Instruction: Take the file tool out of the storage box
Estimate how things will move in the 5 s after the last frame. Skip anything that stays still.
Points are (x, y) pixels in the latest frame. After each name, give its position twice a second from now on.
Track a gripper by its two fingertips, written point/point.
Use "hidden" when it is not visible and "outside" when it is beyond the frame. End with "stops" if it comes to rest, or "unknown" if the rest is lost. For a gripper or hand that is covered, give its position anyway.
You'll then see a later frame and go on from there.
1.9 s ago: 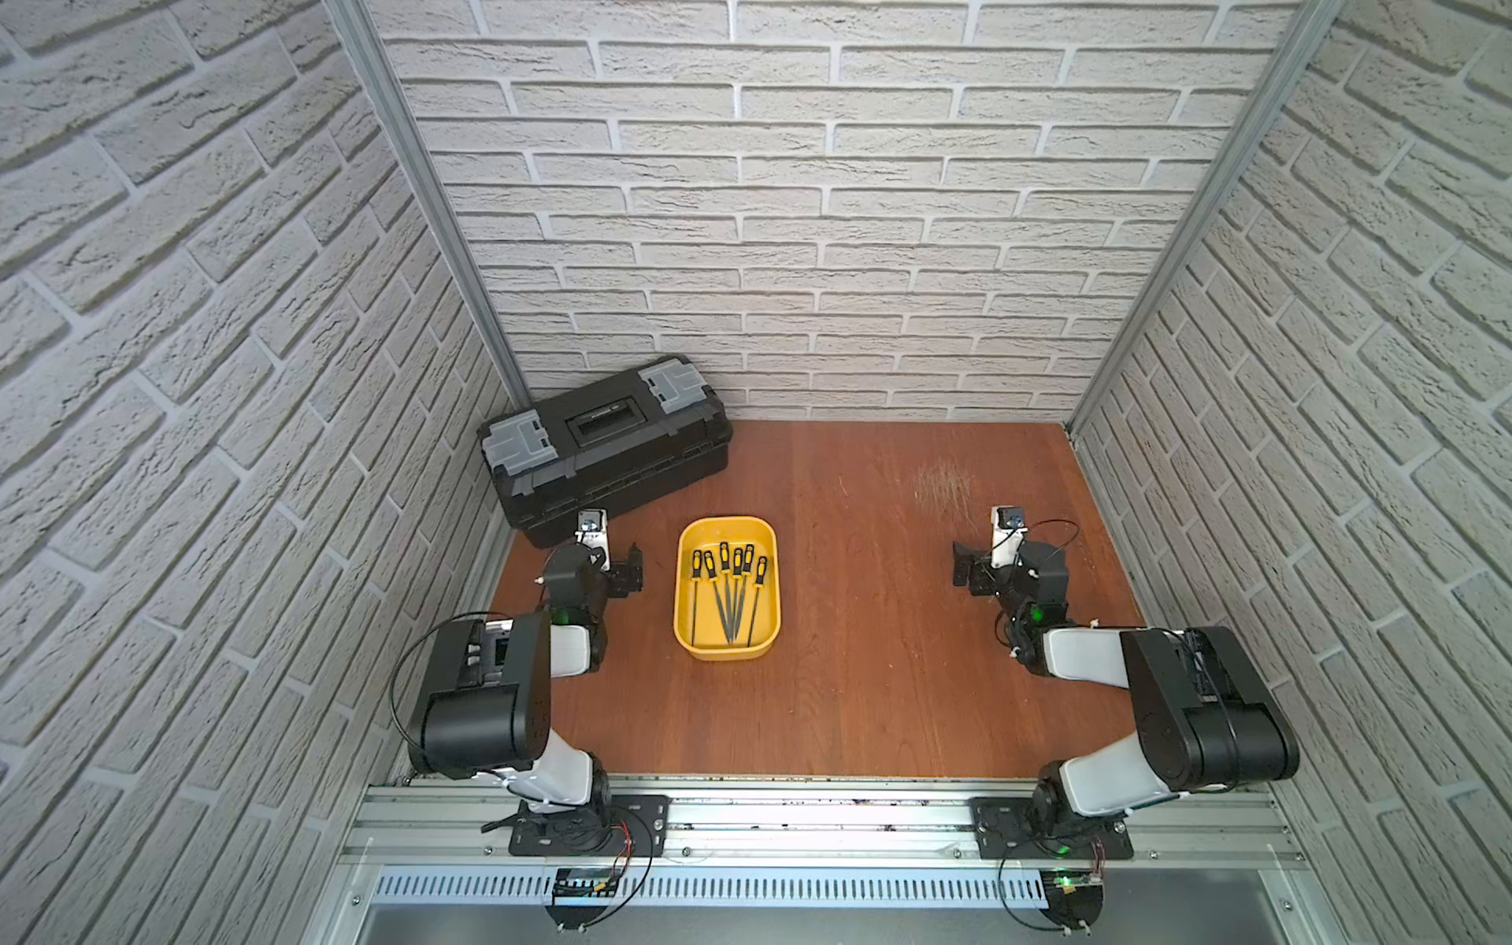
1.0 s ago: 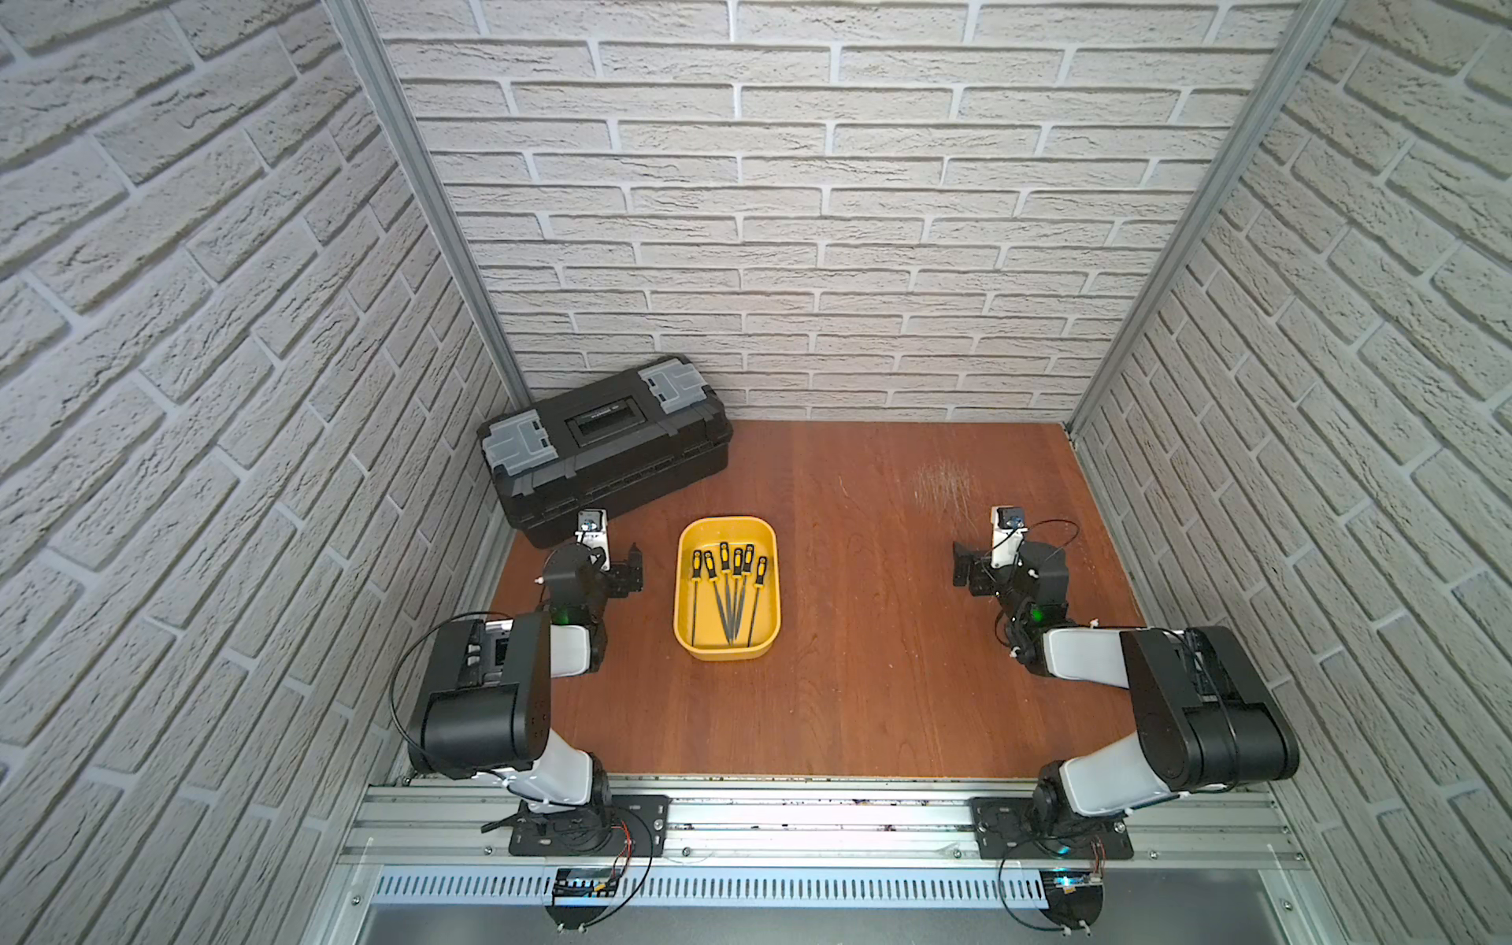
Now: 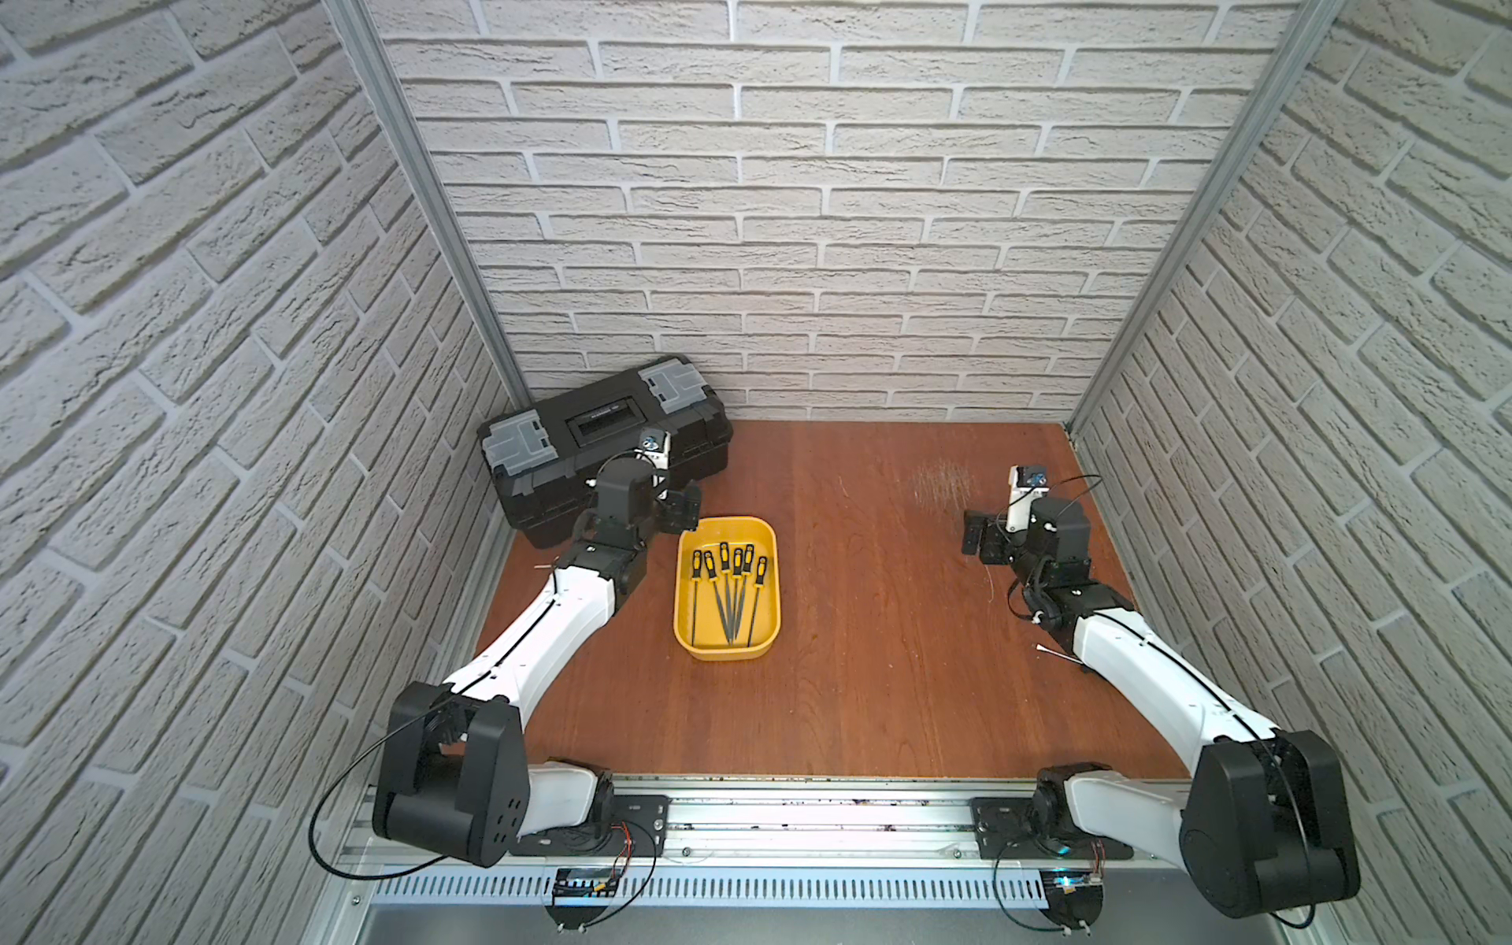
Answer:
file with black and yellow handle: (758, 595) (758, 595) (758, 595) (758, 595) (761, 595) (763, 595) (763, 594) (763, 593) (754, 582) (759, 572) (768, 558)
robot's left gripper: (633, 476)/(692, 485) (709, 516)/(758, 525) (733, 553)/(763, 555) (748, 568)/(773, 571) (753, 572)/(773, 574) (763, 571)/(776, 573) (766, 573)/(776, 574) (768, 571)/(776, 573) (752, 549)/(761, 549) (756, 531)/(765, 530) (763, 520)/(771, 518)
robot's right gripper: (966, 513)/(1025, 515) (933, 522)/(991, 517) (931, 532)/(989, 526) (935, 531)/(994, 526) (936, 531)/(995, 526) (939, 535)/(998, 529) (939, 537)/(999, 531) (939, 537)/(999, 531) (929, 540)/(987, 534) (855, 553)/(893, 546) (806, 577)/(826, 574)

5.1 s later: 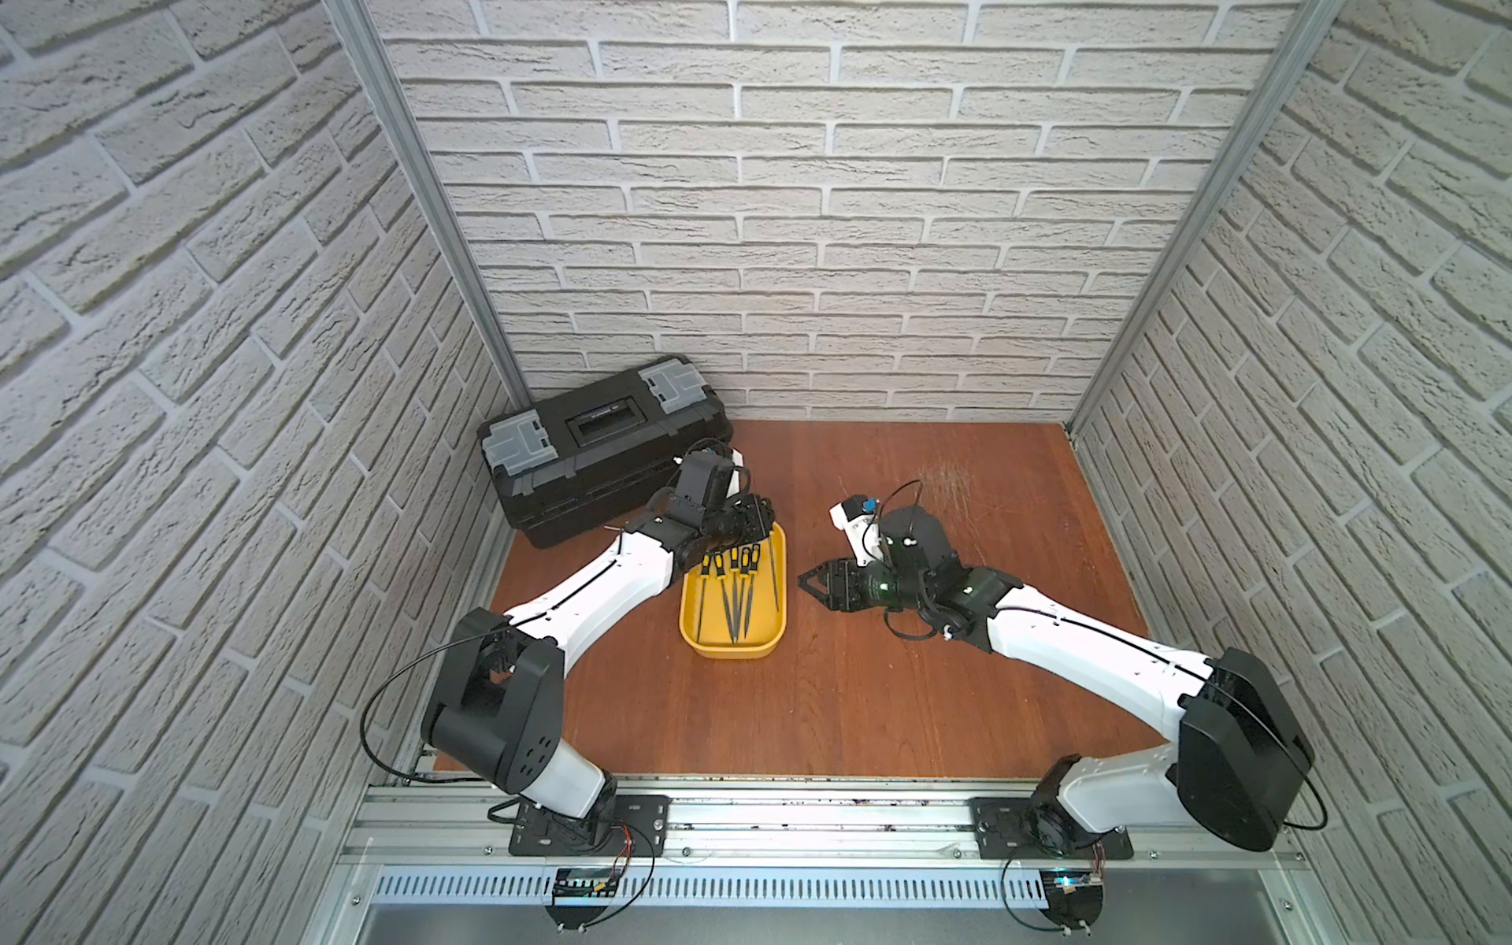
file with black and yellow handle: (770, 555) (775, 550) (775, 543) (775, 541) (777, 541) (817, 524) (919, 540) (957, 562) (960, 580) stops
robot's left gripper: (764, 518)/(772, 516) (766, 518)/(773, 515) (765, 511)/(772, 508) (764, 510)/(771, 506) (763, 511)/(773, 506) (752, 501)/(791, 487) (737, 520)/(786, 511) (736, 535)/(786, 529) (730, 547)/(781, 543) stops
robot's right gripper: (798, 582)/(817, 579) (776, 583)/(789, 582) (774, 578)/(784, 577) (778, 581)/(783, 580) (782, 581)/(784, 581) (824, 568)/(827, 568) (938, 582)/(941, 582) (970, 604)/(972, 604) (965, 612)/(968, 612) stops

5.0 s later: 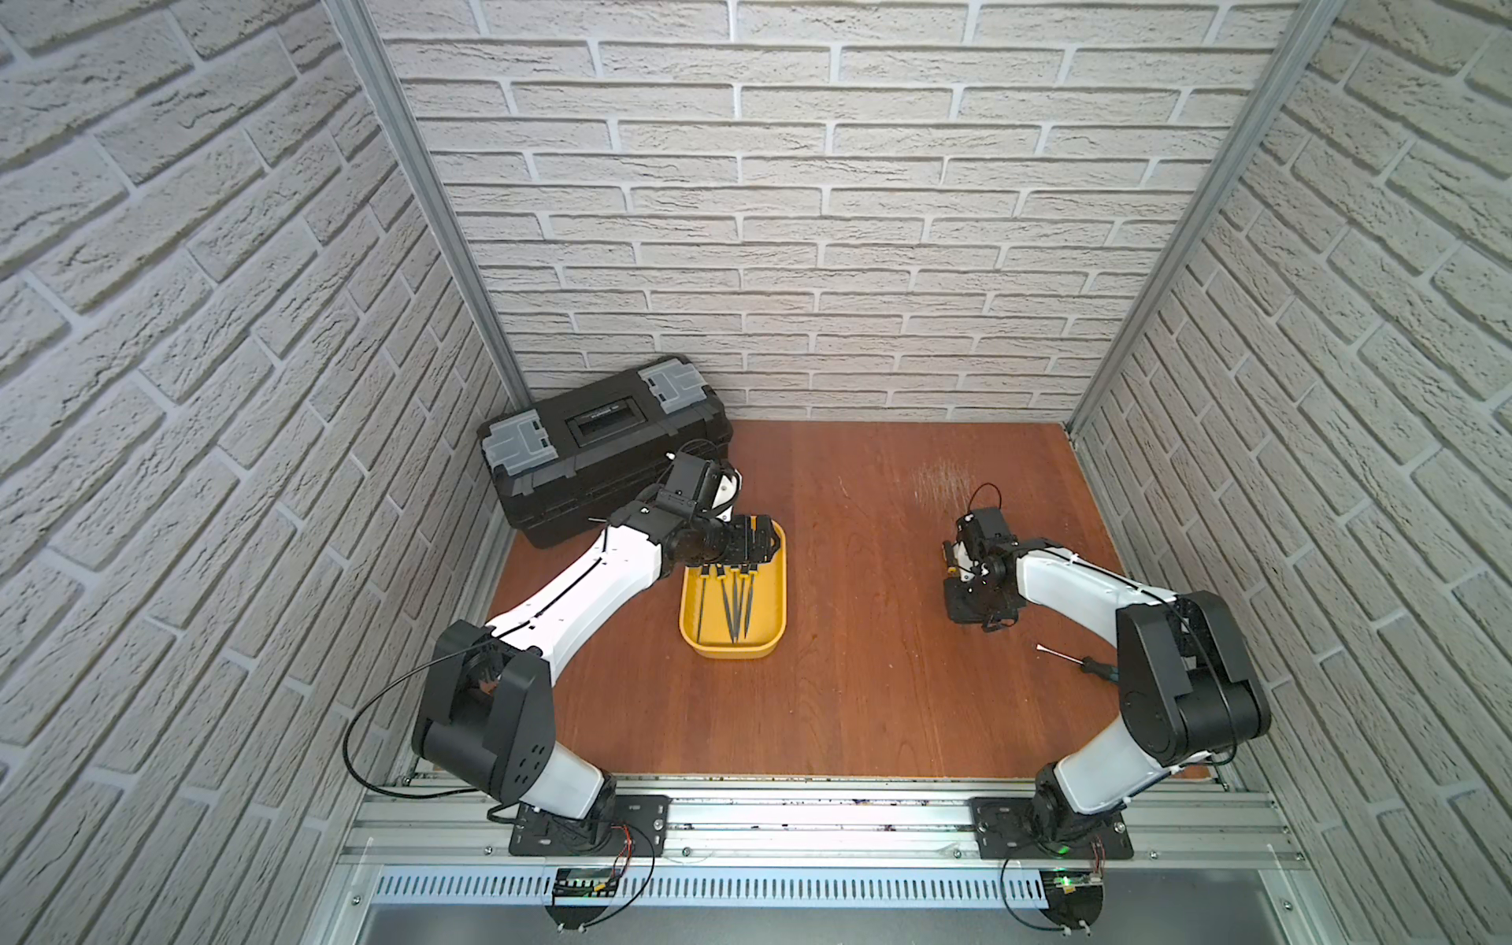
robot's left gripper: (728, 549)/(779, 545) (720, 557)/(769, 554) (727, 551)/(766, 549) (753, 538)/(771, 539) (749, 549)/(766, 550) (751, 550)/(767, 552) (753, 552)/(766, 553) (757, 557)/(769, 559) (758, 557)/(767, 558) (748, 549)/(758, 549) (747, 518)/(756, 516)
robot's right gripper: (958, 614)/(968, 614) (948, 579)/(976, 580) (924, 563)/(977, 563) (923, 563)/(974, 563) (922, 561)/(973, 561) (921, 562)/(972, 561) (922, 562)/(972, 561) (922, 562)/(972, 561) (922, 562)/(972, 561) (911, 563)/(957, 561) (828, 584)/(865, 572)

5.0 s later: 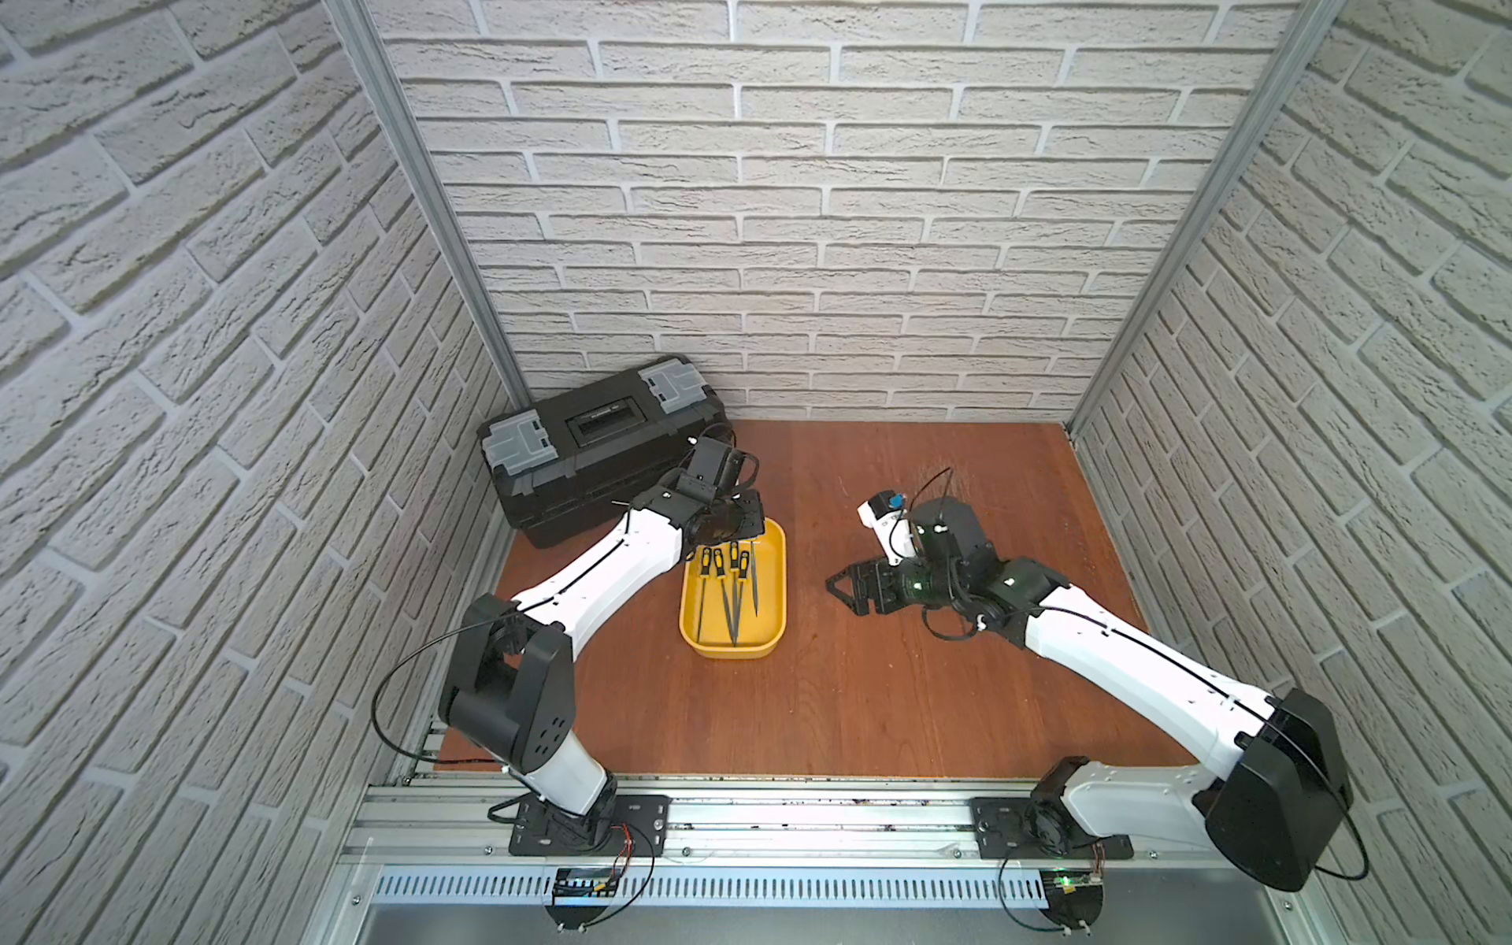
file with black and yellow handle: (751, 565) (765, 543) (777, 527) (780, 527) (780, 527) (780, 527) (780, 527) (817, 527) (896, 539) (937, 561) (939, 576)
robot's left gripper: (747, 518)/(756, 516) (755, 505)/(764, 501) (764, 496)/(771, 491) (765, 494)/(772, 490) (764, 494)/(771, 489) (764, 494)/(770, 489) (759, 498)/(776, 485) (734, 491)/(778, 470) (723, 530)/(766, 520) (727, 539)/(778, 534) (727, 536)/(780, 532)
robot's right gripper: (828, 584)/(866, 572) (803, 576)/(821, 569) (796, 573)/(806, 570) (790, 575)/(795, 573) (789, 574)/(793, 573) (788, 575)/(791, 574) (791, 575)/(792, 574) (833, 572)/(834, 572) (917, 589)/(918, 589) (949, 606)/(950, 606) (943, 620)/(945, 620)

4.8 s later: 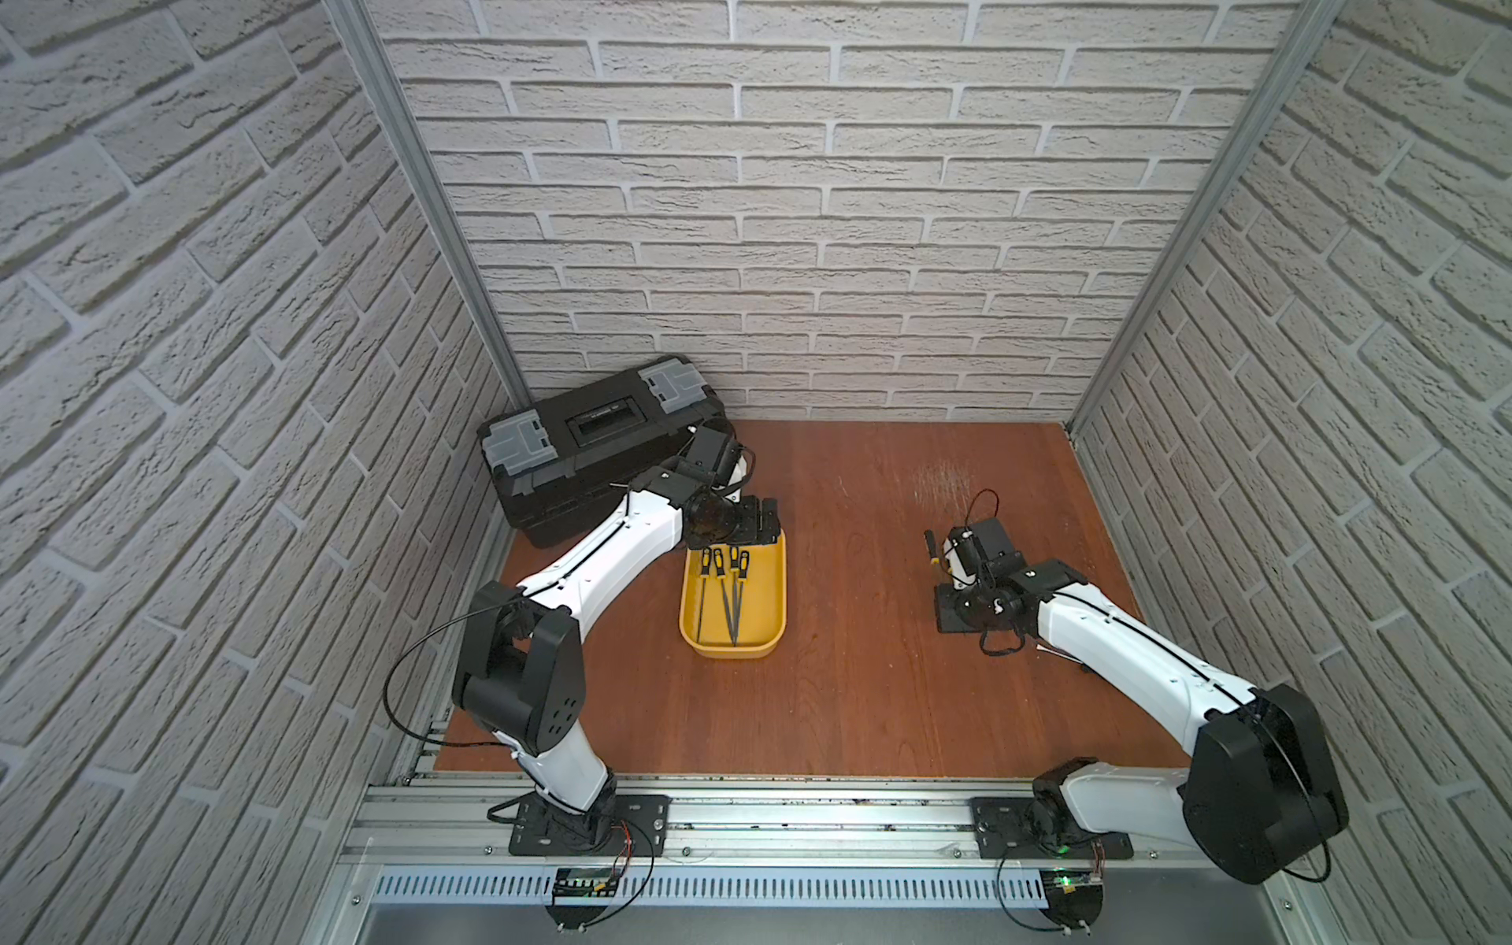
robot's left gripper: (727, 536)/(779, 531) (728, 539)/(781, 534) (729, 541)/(782, 537) (731, 542)/(784, 538) (731, 541)/(784, 538) (729, 542)/(782, 539) (716, 548)/(767, 547) (739, 544)/(779, 546) (741, 555)/(772, 558) stops
robot's right gripper: (947, 614)/(948, 614) (942, 621)/(943, 621) (942, 616)/(944, 616) (941, 622)/(942, 622) (939, 625)/(940, 625) (934, 623)/(941, 624) (929, 605)/(951, 606) (900, 586)/(947, 586) (882, 595)/(922, 589) stops

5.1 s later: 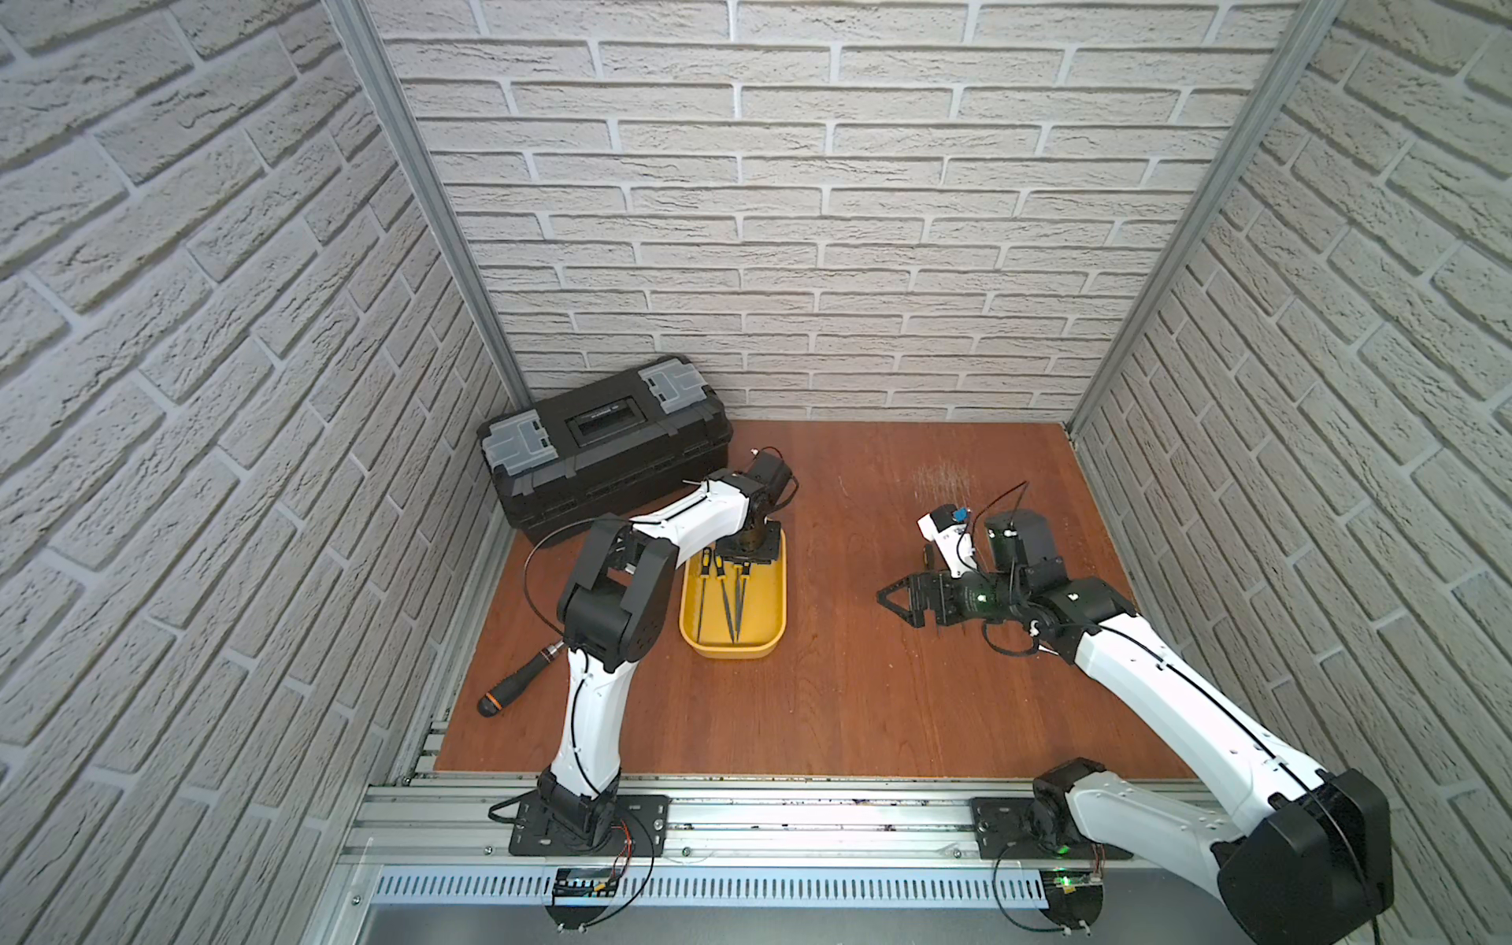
file with black and yellow handle: (742, 593) (745, 591) (750, 587) (765, 565) (781, 548) (793, 543) (798, 543) (798, 543) (808, 543) (868, 539) (893, 546)
robot's left gripper: (743, 556)/(761, 557) (748, 557)/(763, 559) (751, 557)/(761, 557) (757, 524)/(767, 523) (771, 502)/(781, 499) (779, 506)/(788, 502) (784, 506)/(793, 501) (785, 505)/(794, 500) (773, 507)/(799, 493) (751, 509)/(791, 499) (725, 539)/(773, 534)
robot's right gripper: (878, 598)/(917, 589) (878, 598)/(917, 589) (873, 603)/(911, 593) (846, 607)/(879, 596) (820, 594)/(841, 589) (807, 589)/(820, 585) (806, 590)/(817, 587) (808, 589)/(810, 588) (818, 588)/(820, 587) (875, 587)/(877, 586) (902, 596)/(904, 596)

